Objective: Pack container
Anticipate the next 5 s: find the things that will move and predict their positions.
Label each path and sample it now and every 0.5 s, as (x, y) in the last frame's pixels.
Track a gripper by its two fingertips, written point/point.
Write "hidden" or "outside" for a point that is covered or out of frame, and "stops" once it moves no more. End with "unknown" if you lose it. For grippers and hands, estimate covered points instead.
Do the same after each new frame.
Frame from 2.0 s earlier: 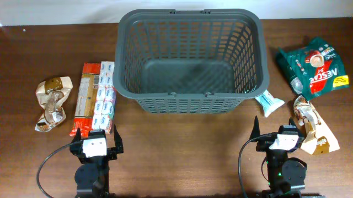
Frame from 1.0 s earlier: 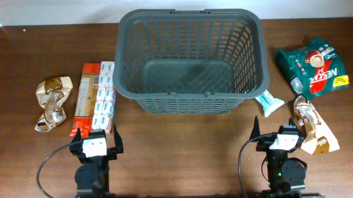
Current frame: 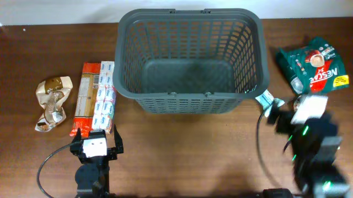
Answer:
green Nescafe coffee bag: (313, 68) (313, 68) (313, 68) (313, 68) (313, 69) (311, 68) (318, 49) (281, 26) (204, 45) (201, 71) (202, 76)
robot's right gripper: (277, 98)/(312, 102) (325, 31)/outside (304, 51)/(334, 57) (290, 70)/(317, 69) (288, 74)/(314, 72) (301, 74)/(302, 74) (320, 33)/(321, 33) (266, 4)/(267, 4) (199, 51)/(200, 50) (197, 82)/(198, 82) (187, 66)/(208, 56)

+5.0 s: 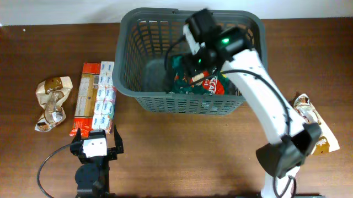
beige and brown pouch: (316, 126) (316, 126) (316, 126) (316, 126) (316, 126) (316, 117) (315, 54) (281, 32) (225, 58) (181, 78) (180, 78)
robot's right gripper: (187, 66)/(208, 56) (312, 15)/outside (335, 93)/outside (310, 113)/(338, 115) (304, 122)/(323, 123) (315, 123)/(316, 123) outside (221, 23)/(221, 23) (187, 66)/(188, 65) (195, 54)/(213, 41) (346, 41)/outside

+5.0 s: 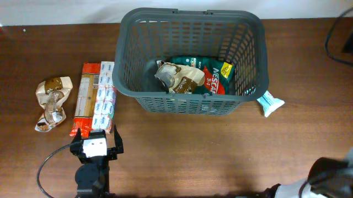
small light blue packet: (269, 102) (269, 102) (267, 103) (265, 104) (264, 105) (253, 87) (234, 58) (216, 29) (199, 34) (184, 47) (168, 60)
robot's right gripper: (346, 41)/outside (273, 86)/(295, 85) (263, 94)/(283, 90) (259, 97)/(274, 94) (256, 103)/(270, 101) (264, 104)/(265, 104) (297, 62)/(298, 62) (230, 23)/(231, 22) (176, 72)/(181, 64) (190, 58)/(204, 43) (341, 20)/outside

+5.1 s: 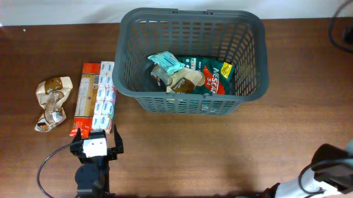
Kleenex tissue multipack: (105, 97) (105, 97) (105, 97) (105, 97) (105, 97) (105, 97) (105, 97) (101, 82) (110, 46) (171, 28) (186, 57)
robot's left gripper: (83, 129)/(113, 126) (80, 127)/(112, 123) (70, 124)/(102, 115) (55, 80)/(84, 71) (71, 75)/(98, 70) (90, 99)/(110, 93) (101, 103)/(121, 103) (108, 106)/(111, 106) (79, 27)/(84, 28) (162, 16)/(165, 22) (178, 65)/(178, 71)
robot's right gripper: (346, 30)/outside (329, 63)/outside stops

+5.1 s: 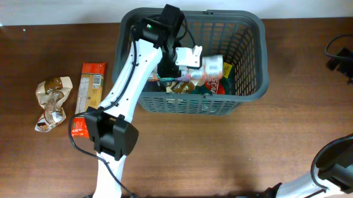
orange spaghetti packet: (89, 100) (89, 100) (89, 100) (90, 100) (90, 99) (82, 86) (110, 70) (166, 55) (187, 51) (184, 53) (184, 53)
robot's left gripper: (177, 58)/(177, 75) (140, 4)/(156, 27) (47, 55)/(73, 65) (77, 106)/(97, 106) (81, 105)/(100, 105) (87, 105)/(88, 105) (81, 18)/(82, 19) (171, 34)/(171, 36) (172, 38)/(175, 62) (95, 9)/(125, 39) (17, 74)/(55, 76)

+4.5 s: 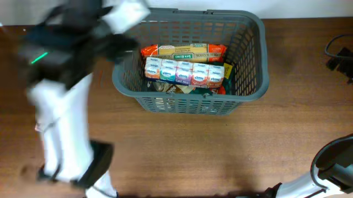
beige and brown pouch: hidden hidden (53, 103) (53, 103) (56, 103) (47, 82) (118, 14) (157, 24) (182, 54) stops
robot's left gripper: (95, 9)/(125, 39) (17, 74)/(55, 76) (48, 110)/(76, 108) (45, 116)/(71, 111) (57, 115)/(61, 114) (48, 103)/(48, 103) outside (174, 40)/(174, 40) (167, 23)/(177, 50) outside/(98, 18) (7, 28)/(53, 33)

